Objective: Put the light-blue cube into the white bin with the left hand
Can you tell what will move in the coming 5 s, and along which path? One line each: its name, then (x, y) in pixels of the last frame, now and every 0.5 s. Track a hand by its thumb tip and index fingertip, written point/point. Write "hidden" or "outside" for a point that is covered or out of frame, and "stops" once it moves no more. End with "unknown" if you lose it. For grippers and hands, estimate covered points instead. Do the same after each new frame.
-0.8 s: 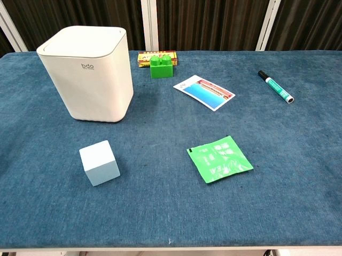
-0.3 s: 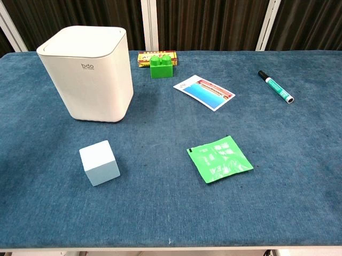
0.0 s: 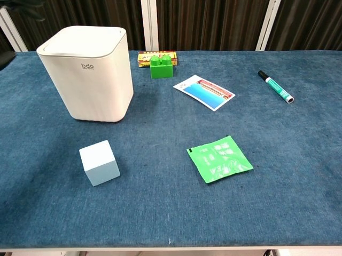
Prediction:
light-blue cube: (100, 163) (100, 163) (100, 163) (100, 163) (100, 163) (100, 163) (102, 163) (99, 159) (88, 54) (85, 17) (92, 28)
white bin lid: (84, 41) (84, 41) (83, 28) (85, 19) (90, 19) stops
white and black robot hand: (14, 54)/(43, 19) (63, 64)/(88, 26) (67, 49)/(83, 10) (58, 71)/(79, 20) (53, 149)/(88, 81) (77, 187)/(108, 121) (97, 194)/(125, 133) (102, 179)/(115, 147) (97, 77)/(101, 42) (96, 38)/(97, 3) (101, 37)/(93, 4)

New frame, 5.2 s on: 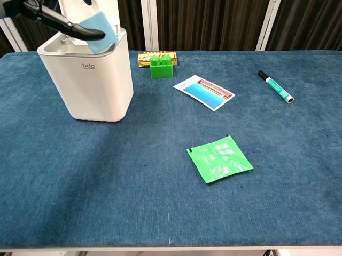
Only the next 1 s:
white and black robot hand: (104, 35)/(90, 4) (83, 30)/(72, 0) outside

